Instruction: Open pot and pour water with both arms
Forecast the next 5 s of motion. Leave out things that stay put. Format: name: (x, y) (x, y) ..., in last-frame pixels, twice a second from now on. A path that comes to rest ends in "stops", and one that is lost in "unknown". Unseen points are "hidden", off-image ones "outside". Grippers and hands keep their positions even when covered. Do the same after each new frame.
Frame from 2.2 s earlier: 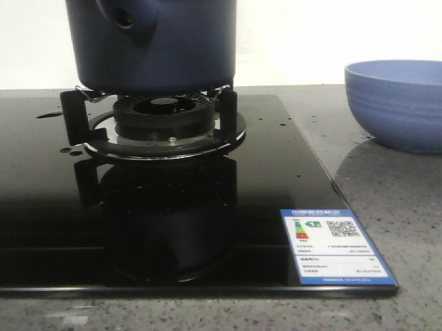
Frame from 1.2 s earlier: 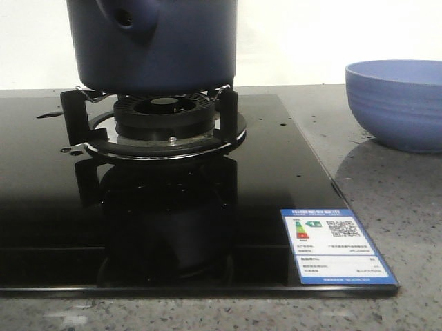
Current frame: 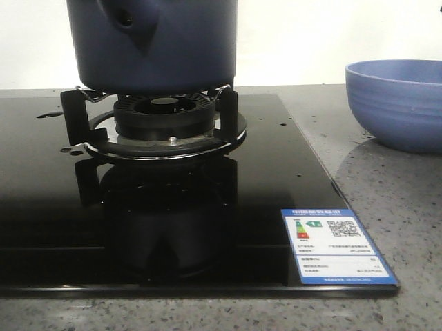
light blue bowl: (417, 105) (410, 90) hidden hidden hidden hidden hidden hidden hidden hidden hidden

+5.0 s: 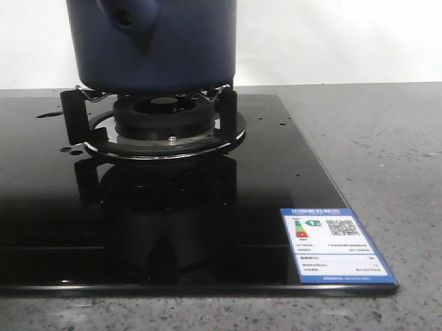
light blue bowl: hidden hidden (399, 72) (394, 90) (390, 103) stops

